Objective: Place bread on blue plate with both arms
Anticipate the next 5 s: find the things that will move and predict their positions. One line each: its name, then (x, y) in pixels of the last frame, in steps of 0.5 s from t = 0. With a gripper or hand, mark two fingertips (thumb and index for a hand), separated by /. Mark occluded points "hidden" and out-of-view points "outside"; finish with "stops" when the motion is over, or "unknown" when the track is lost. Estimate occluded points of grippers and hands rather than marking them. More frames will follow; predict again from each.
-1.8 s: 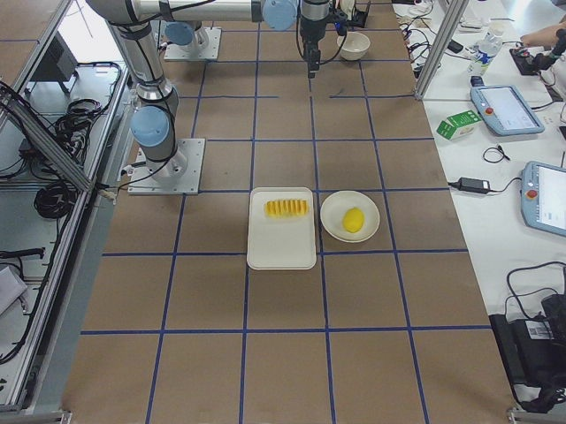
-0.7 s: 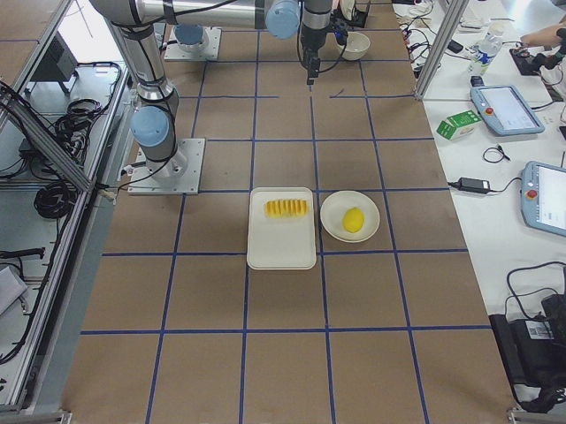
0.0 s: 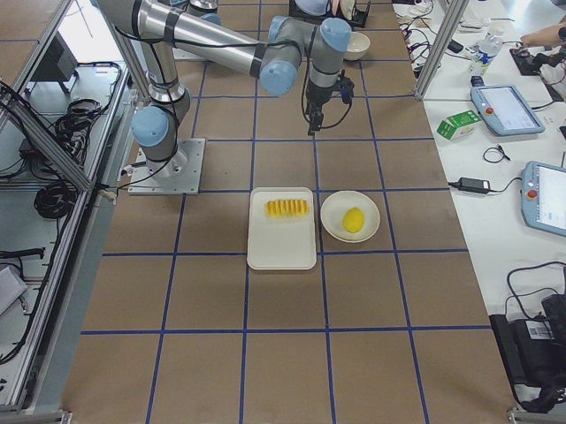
ridged yellow bread: (287, 208) (287, 208) (287, 208) (287, 208) (287, 208) (287, 208) (287, 209) (291, 198) (296, 181) (302, 164) (310, 138)
left gripper: (311, 136)/(312, 131) (306, 163)/(307, 158) (300, 190)/(301, 185) (297, 205)/(298, 199) (296, 216)/(296, 210) (296, 218)/(297, 212) (298, 220)/(299, 213) (302, 207)/(303, 200) (307, 189)/(308, 182) (313, 170)/(314, 164) (319, 144)/(320, 138)

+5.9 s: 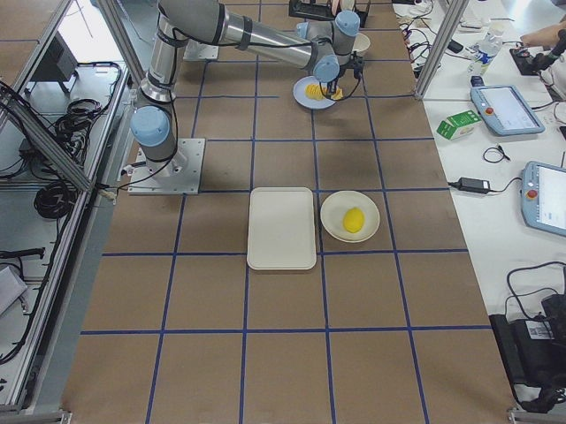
left gripper: (330, 96)/(330, 91) (321, 98)/(322, 93) (325, 97)/(326, 92) (330, 97)/(331, 91) (329, 90)/(330, 85) (320, 76)/(320, 72) (318, 75)/(318, 71) (319, 77)/(319, 73) (320, 78)/(320, 74) stops
human hand: (528, 45)/(521, 41) (552, 40)/(544, 37) (555, 40)/(546, 37) (555, 40)/(546, 38) (556, 40)/(547, 37) (556, 38)/(549, 36) (557, 38)/(550, 35) (557, 38)/(550, 35) (556, 39)/(548, 37) (555, 40)/(547, 38) (544, 43)/(536, 40)

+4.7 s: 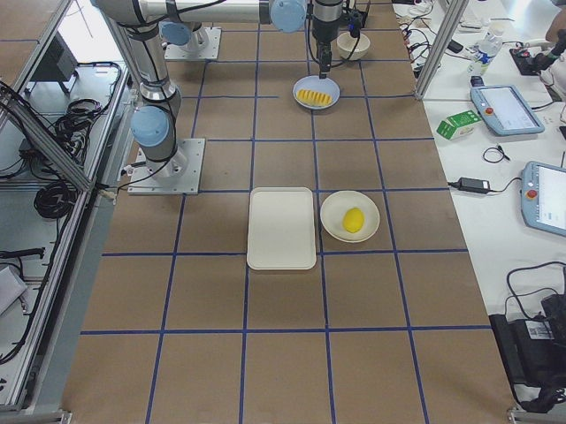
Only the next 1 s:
human hand: (555, 41)/(547, 38) (540, 44)/(532, 41) (531, 47)/(523, 42)

